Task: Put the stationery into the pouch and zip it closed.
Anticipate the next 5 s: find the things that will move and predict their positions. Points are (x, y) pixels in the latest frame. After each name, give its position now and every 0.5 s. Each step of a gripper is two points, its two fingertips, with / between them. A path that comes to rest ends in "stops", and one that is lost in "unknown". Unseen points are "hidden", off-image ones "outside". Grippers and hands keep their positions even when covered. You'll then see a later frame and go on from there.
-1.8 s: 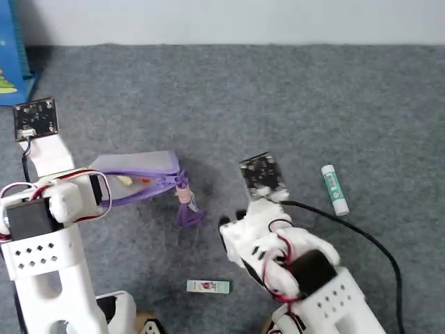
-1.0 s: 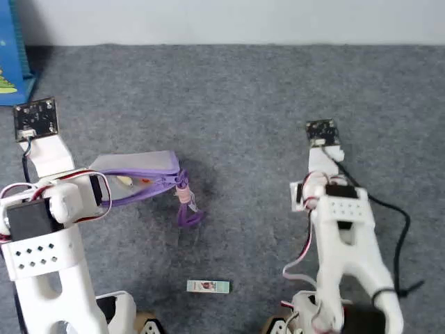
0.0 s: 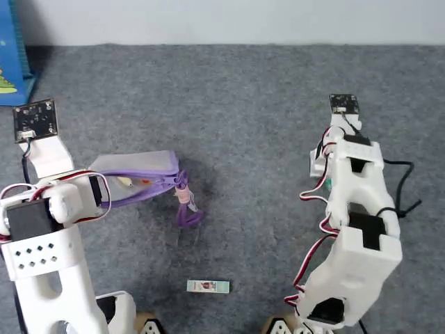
green and white glue stick: (334, 189) (320, 197) (281, 199) (220, 192) (177, 178) (162, 171) (155, 166) (148, 160) (148, 157) (127, 169) (113, 177)
left gripper: (88, 189)/(93, 189) (88, 189)/(93, 189) (88, 189)/(93, 189) (88, 189)/(93, 189) (88, 189)/(93, 189) (89, 186)/(94, 186) (90, 183)/(96, 182) (92, 180)/(97, 179) (92, 180)/(97, 179) (90, 180)/(96, 180) (87, 180)/(93, 180)
right gripper: (323, 182)/(343, 182) (309, 182)/(325, 180) (268, 176)/(285, 172) (197, 167)/(220, 162) (161, 153)/(186, 146) (147, 151)/(170, 141) (139, 152)/(159, 140) (131, 154)/(148, 138) (131, 151)/(149, 133) (133, 151)/(150, 132) (149, 184)/(165, 164)

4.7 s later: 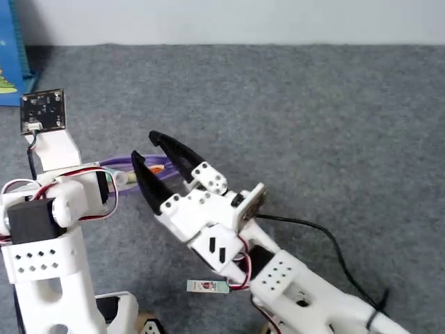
mint green eraser box: (209, 287) (209, 287) (209, 287) (209, 287) (209, 287) (209, 287) hidden hidden hidden (196, 237) (161, 186)
right gripper: (134, 152)/(151, 132) (159, 205)/(174, 184) (183, 259)/(197, 237) (199, 293)/(212, 269) (201, 295)/(212, 271) (202, 298)/(213, 273) (202, 295)/(211, 275) (202, 292)/(209, 277) (204, 277)/(212, 264) (185, 243)/(199, 229) (147, 191)/(166, 173)

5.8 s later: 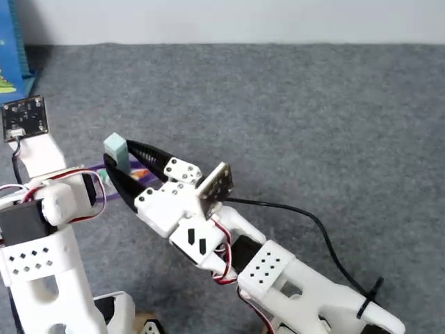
purple mesh zipper pouch: (129, 180) (129, 180) (129, 181) (129, 181) (129, 181) (129, 181) (133, 179) (143, 173) (153, 167) (181, 163) (219, 171)
green and white glue stick: (108, 178) (108, 179) (108, 180) (107, 180) (107, 180) (107, 180) (107, 180) hidden hidden hidden (224, 148)
mint green eraser box: (118, 154) (128, 162) (119, 182) (115, 182) (115, 182) (115, 182) (115, 182) hidden hidden hidden (240, 161)
left gripper: (78, 184)/(83, 184) (78, 185)/(83, 184) (78, 185)/(83, 184) (78, 185)/(83, 184) (78, 185)/(83, 184) (78, 185)/(83, 184) (83, 180)/(90, 179) (94, 168)/(108, 166) (106, 155)/(126, 153) (130, 137)/(165, 139) (163, 127)/(202, 139)
right gripper: (105, 154)/(126, 141) (116, 162)/(137, 151) (120, 159)/(144, 138) (141, 162)/(164, 141) (150, 178)/(174, 158) (158, 197)/(182, 180) (167, 208)/(190, 194) (178, 208)/(199, 197) (190, 208)/(208, 201) (201, 213)/(218, 207) (212, 220)/(231, 214)

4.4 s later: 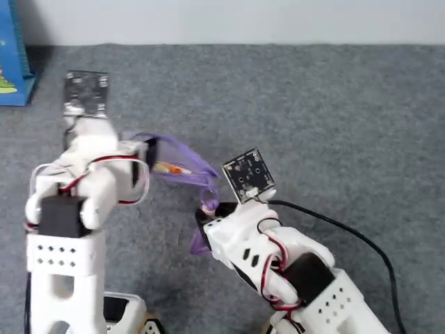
purple mesh zipper pouch: (170, 161) (209, 169) (236, 173) (238, 171) (239, 175) (238, 180) (238, 185) (238, 187) (237, 187) (234, 184) (230, 177)
green and white glue stick: hidden hidden (224, 148) (224, 150) (224, 155) (225, 160) (226, 164) (226, 165) (225, 166) (224, 165) (221, 165)
mint green eraser box: hidden hidden (240, 158) (241, 155) (243, 160) (244, 166) (244, 170) (245, 172) (244, 172) (242, 170) (239, 166)
left gripper: (122, 140)/(156, 139) (155, 129)/(192, 139) (175, 139)/(212, 159) (176, 177)/(207, 208) (191, 192)/(220, 228) (205, 198)/(231, 236) (207, 198)/(233, 238) (208, 194)/(234, 233) (219, 195)/(240, 231) (222, 194)/(237, 220) (217, 194)/(225, 205)
right gripper: (198, 212)/(215, 205) (209, 218)/(227, 212) (223, 219)/(241, 213) (235, 211)/(253, 205) (237, 214)/(256, 207) (237, 222)/(257, 214) (238, 228)/(258, 219) (239, 232)/(259, 222) (237, 234)/(258, 224) (237, 231)/(257, 222) (250, 207)/(265, 200)

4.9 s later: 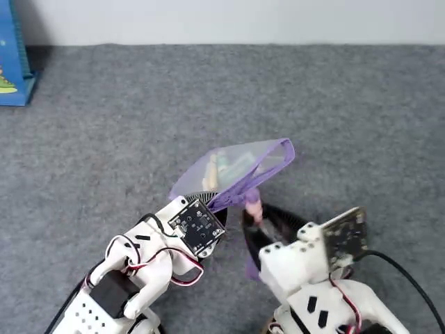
purple mesh zipper pouch: (232, 176) (223, 183) (218, 186) (218, 186) (218, 186) (218, 186) (219, 185) (220, 184) (222, 182) (224, 188) (228, 201)
green and white glue stick: (222, 164) (215, 173) (211, 178) (211, 178) (211, 178) (211, 178) (210, 179) (210, 181) (210, 181) (210, 181) (213, 184)
mint green eraser box: (240, 165) (234, 173) (230, 177) (230, 177) (230, 177) (230, 177) (229, 176) (227, 175) (227, 175) (232, 179) (237, 188)
left gripper: (219, 193)/(227, 205) (205, 201)/(215, 210) (197, 206)/(208, 213) (197, 206)/(208, 213) (197, 206)/(208, 213) (197, 206)/(208, 213) (199, 205)/(209, 212) (202, 205)/(211, 212) (204, 205)/(211, 212) (188, 203)/(214, 222) (168, 199)/(199, 220)
right gripper: (245, 212)/(261, 203) (281, 178)/(291, 176) (285, 177)/(295, 173) (241, 222)/(262, 207) (216, 234)/(241, 214) (223, 216)/(241, 202) (250, 184)/(265, 176) (283, 145)/(300, 141) (298, 128)/(315, 124) (302, 152)/(320, 149) (304, 180)/(320, 178)

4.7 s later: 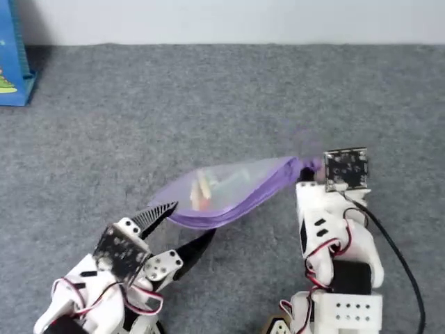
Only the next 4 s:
purple mesh zipper pouch: (225, 193) (230, 206) (236, 219) (240, 230) stops
green and white glue stick: (211, 182) (214, 186) (218, 190) (221, 193) stops
mint green eraser box: (234, 182) (239, 192) (243, 202) (246, 210) stops
left gripper: (178, 202)/(216, 228) (161, 198)/(188, 215) (144, 194)/(159, 201) (131, 194)/(138, 194) (137, 211)/(143, 212) (137, 220)/(144, 222) (125, 226)/(132, 227) (113, 232)/(120, 232) (103, 237)/(110, 236)
right gripper: (305, 169)/(322, 167) (304, 186)/(319, 185) (304, 204)/(315, 202) (305, 218)/(314, 217) (310, 222)/(317, 220) (307, 233)/(314, 232) (306, 235)/(314, 234) (306, 238)/(313, 237) (305, 240)/(313, 239)

